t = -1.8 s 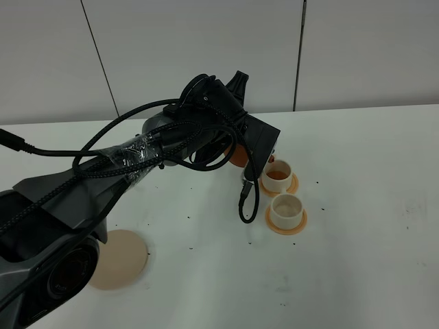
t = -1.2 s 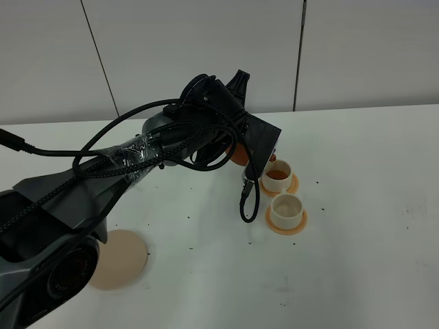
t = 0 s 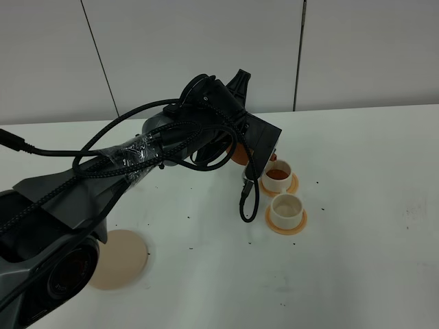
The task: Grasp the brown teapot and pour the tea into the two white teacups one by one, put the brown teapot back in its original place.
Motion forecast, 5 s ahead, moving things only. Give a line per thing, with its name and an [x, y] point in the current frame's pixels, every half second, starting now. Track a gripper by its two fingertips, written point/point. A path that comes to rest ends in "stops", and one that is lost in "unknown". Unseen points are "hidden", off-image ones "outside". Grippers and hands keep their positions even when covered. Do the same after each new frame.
black robot gripper: [225, 132]/[222, 127] [225, 131]/[223, 126] [226, 130]/[224, 125] [226, 130]/[224, 125] [227, 128]/[226, 123] [228, 125]/[227, 121] stops

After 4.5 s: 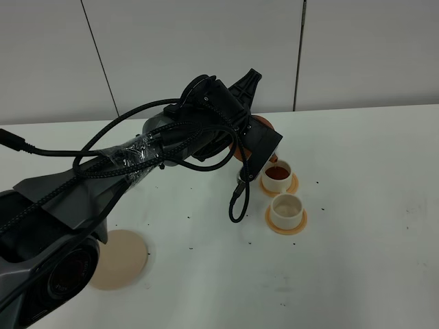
black robot gripper: [229, 125]/[228, 120] [230, 125]/[229, 120] [230, 125]/[229, 120] [230, 125]/[229, 120] [230, 124]/[230, 119] [230, 124]/[230, 119] [231, 123]/[231, 118] [232, 123]/[232, 118] [232, 122]/[232, 117] [228, 127]/[227, 122] [223, 139]/[221, 134]

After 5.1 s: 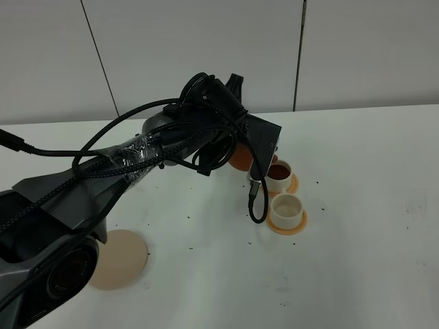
brown teapot: [246, 148] [240, 166] [248, 181] [245, 190] [236, 181] [233, 176] [234, 173] [235, 170] [243, 167] [244, 171] [244, 175]
black robot gripper: [222, 143]/[219, 138] [215, 166]/[212, 161] [223, 180]/[221, 175] [219, 189]/[217, 185] [209, 186]/[205, 182] [206, 184]/[202, 180] [207, 183]/[203, 179] [208, 182]/[204, 178] [216, 175]/[212, 171] [217, 172]/[215, 168] [218, 173]/[216, 168]

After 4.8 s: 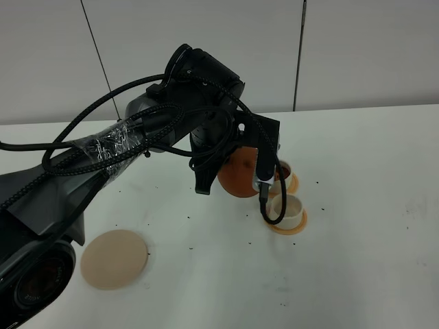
brown teapot: [242, 172] [246, 178] [248, 180] [246, 182] [248, 181] [254, 176] [255, 175] [256, 176] [257, 176] [260, 176] [264, 176]
black robot gripper: [216, 171]/[214, 167] [220, 174]/[218, 170] [223, 174]/[222, 169] [222, 175]/[221, 170] [224, 173]/[223, 168] [230, 168]/[229, 163] [232, 166]/[230, 161] [232, 167]/[231, 162] [234, 166]/[233, 161] [237, 165]/[236, 160] [241, 164]/[240, 159]

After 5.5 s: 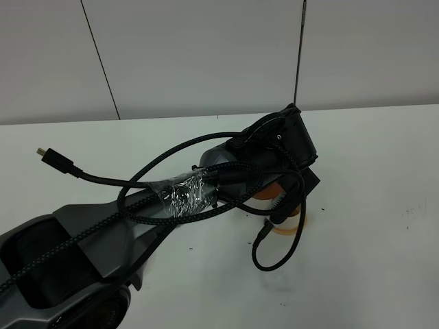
brown teapot: [267, 176] [268, 175] [269, 174] [271, 173] [274, 172] [276, 172] [276, 172] stops
black robot gripper: [245, 163]/[244, 158] [246, 161]/[245, 156] [247, 159]/[246, 154] [249, 158]/[249, 153] [252, 157]/[252, 152] [254, 157]/[254, 152] [254, 156]/[254, 151] [255, 156]/[255, 151] [255, 155]/[256, 151] [257, 154]/[258, 149] [259, 152]/[260, 147]

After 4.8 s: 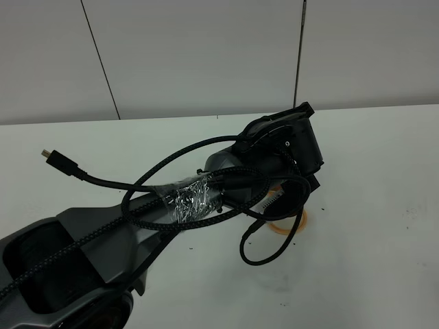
brown teapot: [279, 171] [280, 170] [280, 170] [279, 171] [278, 172] [273, 175] [257, 175] [251, 187] [249, 189] [239, 197] [232, 209]
black robot gripper: [259, 152]/[260, 147] [259, 151]/[261, 147] [259, 151]/[261, 147] [258, 153]/[260, 148] [257, 155]/[258, 150] [251, 162]/[250, 157] [234, 169]/[232, 164] [226, 188]/[223, 184] [222, 193]/[219, 188] [212, 201]/[209, 196] [204, 210]/[202, 205]

